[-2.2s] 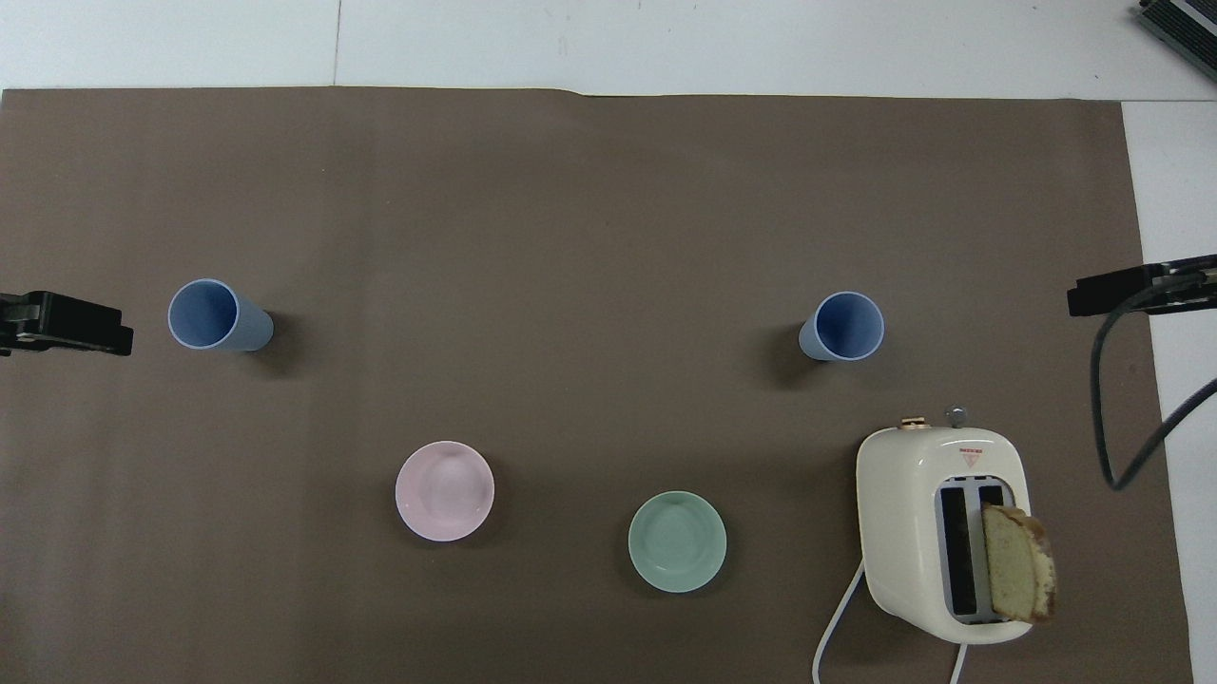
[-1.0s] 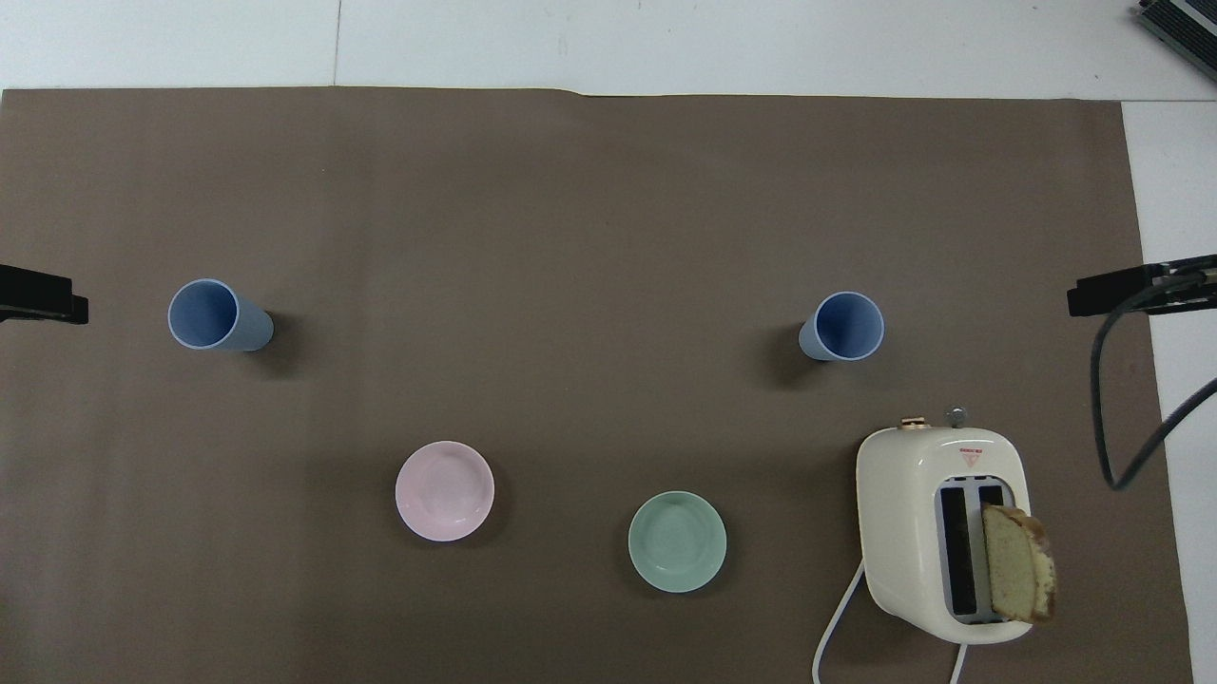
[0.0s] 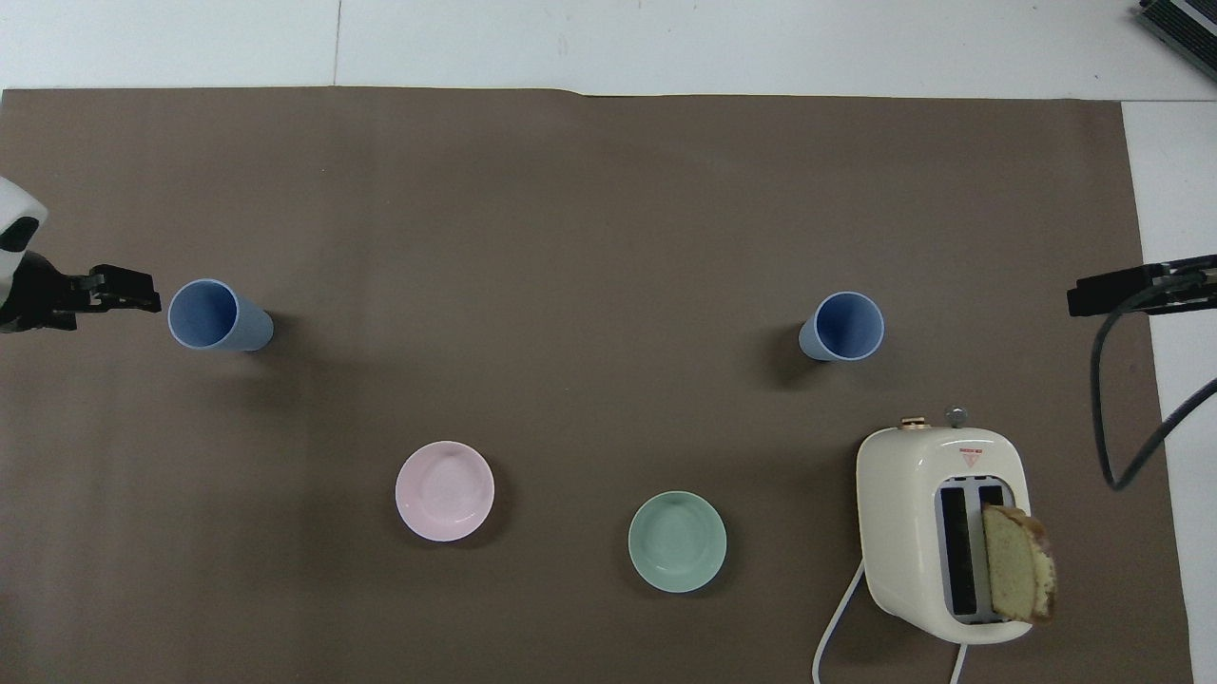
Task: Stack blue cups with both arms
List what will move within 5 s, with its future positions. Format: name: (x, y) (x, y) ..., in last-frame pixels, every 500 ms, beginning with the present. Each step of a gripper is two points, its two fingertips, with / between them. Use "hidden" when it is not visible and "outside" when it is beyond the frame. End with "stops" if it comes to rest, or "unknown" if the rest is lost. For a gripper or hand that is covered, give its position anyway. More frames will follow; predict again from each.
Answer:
blue cup: (219, 315) (219, 315) (217, 313) (215, 299) (305, 255) (511, 298) (550, 321) (556, 330) (565, 340) stops
left gripper: (160, 302)/(152, 287) (203, 310)/(196, 296) (192, 323)/(186, 302) (190, 307)/(184, 287) (279, 263)/(270, 237) (510, 296)/(513, 279) (551, 319)/(555, 302) (545, 309)/(545, 294) (538, 296)/(533, 283) (472, 283)/(466, 268) (326, 296)/(326, 280)
right gripper: (1069, 304)/(1078, 289) (1069, 304)/(1078, 289) (1069, 304)/(1078, 289) (1069, 304)/(1078, 289) (1069, 304)/(1078, 289) (1069, 304)/(1078, 289) (1069, 304)/(1078, 289) (1064, 305)/(1074, 290) (1059, 306)/(1069, 291) (1051, 310)/(1059, 295) (999, 314)/(1004, 300)

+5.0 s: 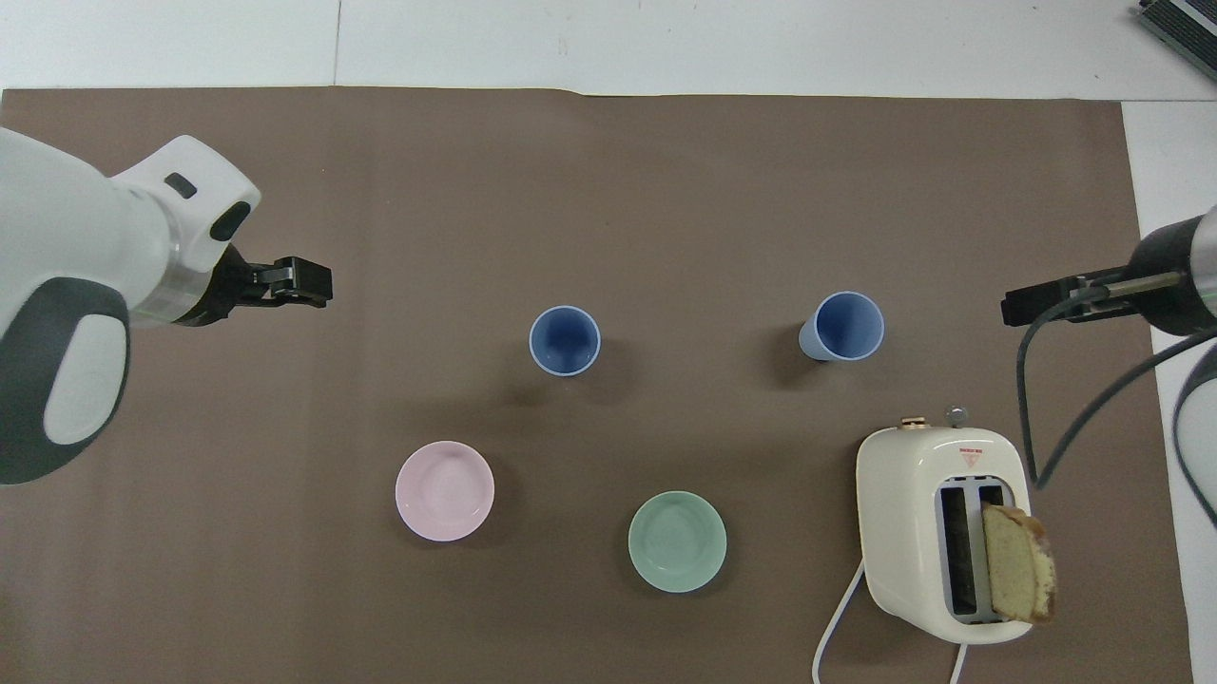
blue cup: (842, 327) (842, 327) (842, 327) (842, 327) (842, 327) (842, 327) (834, 325) (795, 308) (720, 278) (635, 261) (596, 281)
left gripper: (331, 295)/(331, 279) (167, 327)/(163, 312) (134, 347)/(125, 331) (95, 372)/(84, 355) stops
right gripper: (1002, 313)/(1008, 300) (895, 315)/(893, 301) (871, 316)/(868, 302) (844, 320)/(840, 304) (837, 325)/(833, 310) (844, 331)/(839, 316) (841, 329)/(836, 314) (809, 305)/(805, 289) (729, 273)/(725, 254) (636, 257)/(631, 238) (593, 274)/(586, 258)

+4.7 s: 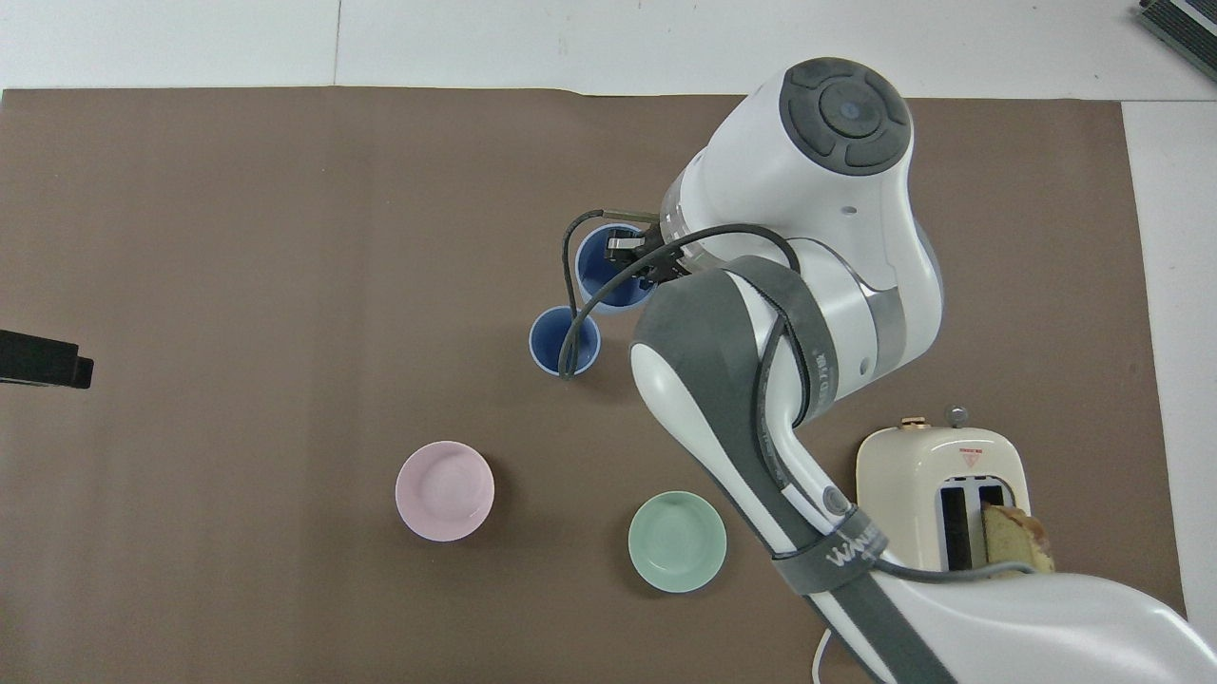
blue cup: (616, 268) (582, 290) (571, 312) (563, 323) (555, 333) (558, 336) stops
right gripper: (616, 262)/(608, 245) (577, 283)/(570, 267) (566, 306)/(559, 291) (556, 318)/(549, 303) (549, 329)/(541, 314) (552, 334)/(545, 319) (558, 333)/(550, 318) (561, 336)/(555, 321) (565, 338)/(557, 323) (559, 334)/(553, 319) (579, 316)/(573, 297)

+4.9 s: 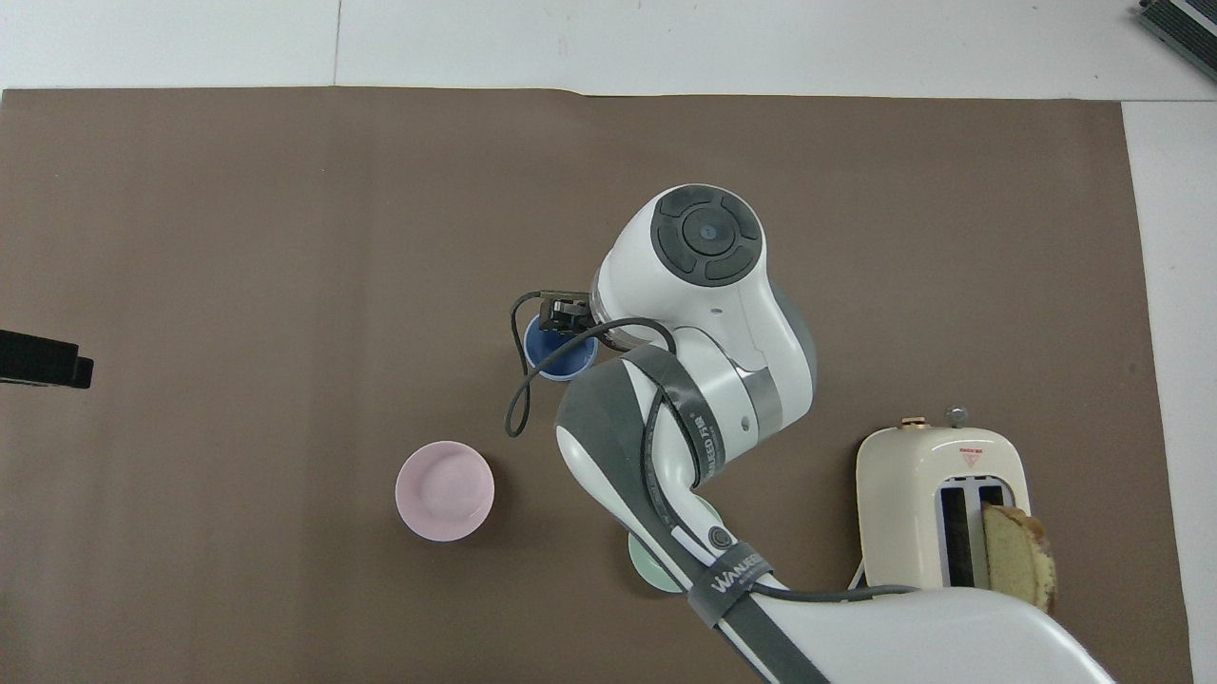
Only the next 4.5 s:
right gripper: (544, 323)/(538, 306) (750, 281)/(744, 257) (894, 300)/(891, 276) (942, 310)/(940, 287) (991, 312)/(997, 284) (1011, 315)/(1018, 287) (1017, 317)/(1025, 291) (1019, 317)/(1027, 291) (1024, 317)/(1034, 290) (1029, 315)/(1038, 289)

